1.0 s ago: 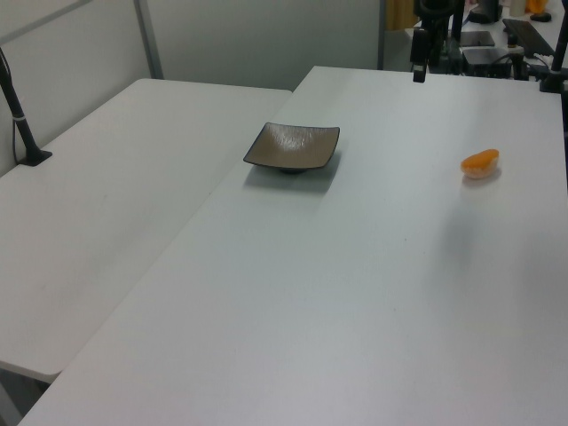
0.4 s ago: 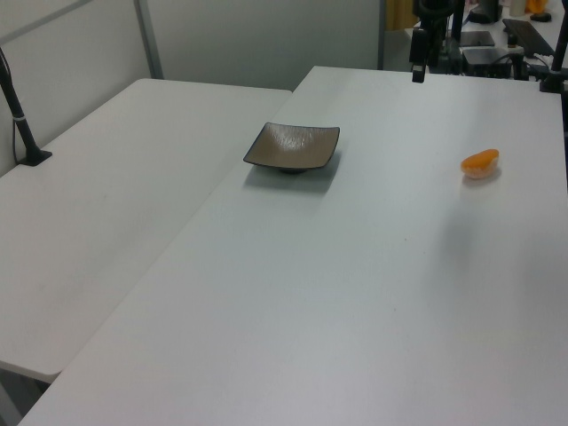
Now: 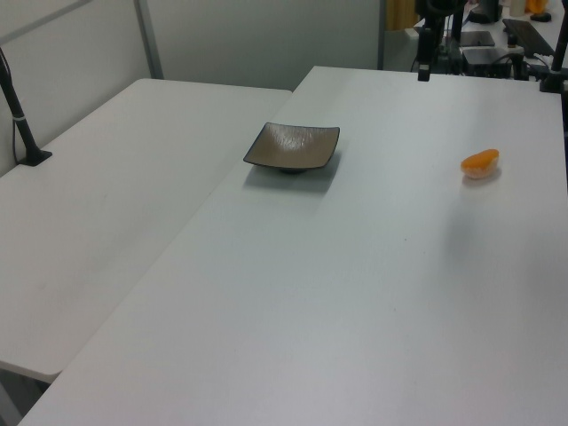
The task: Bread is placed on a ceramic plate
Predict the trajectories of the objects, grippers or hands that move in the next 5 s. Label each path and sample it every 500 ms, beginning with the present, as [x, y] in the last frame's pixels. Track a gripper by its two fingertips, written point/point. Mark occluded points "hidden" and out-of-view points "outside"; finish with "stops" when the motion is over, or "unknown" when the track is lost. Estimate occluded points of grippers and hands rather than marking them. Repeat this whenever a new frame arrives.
orange bread roll: [480, 164] [480, 164] [480, 164] [480, 164] [480, 164] [479, 163] [476, 162] [454, 148] [395, 113] [337, 112] [305, 130]
gripper: [432, 63]/[425, 80] [462, 62]/[475, 79] [473, 90]/[494, 109] [467, 122]/[492, 139] [467, 139]/[493, 155] [467, 153]/[491, 166] [475, 159]/[481, 163] [454, 144]/[457, 148] [398, 111]/[398, 115] [337, 108]/[334, 113] [304, 125]/[298, 131]

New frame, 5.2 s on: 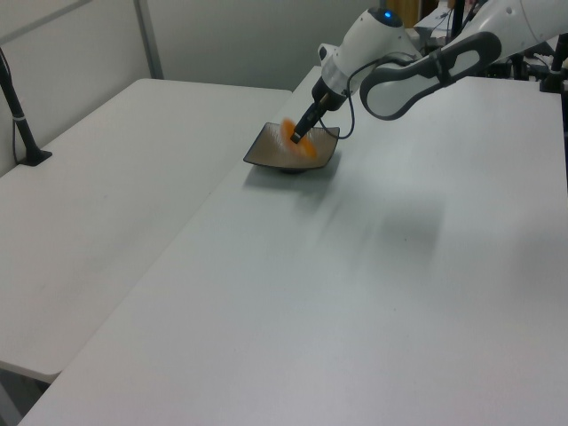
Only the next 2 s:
orange bread roll: [298, 139] [286, 143] stops
gripper: [306, 128]/[295, 140] [309, 123]/[294, 139] [338, 128]/[322, 145] [385, 107]/[372, 127] [414, 75]/[403, 91]

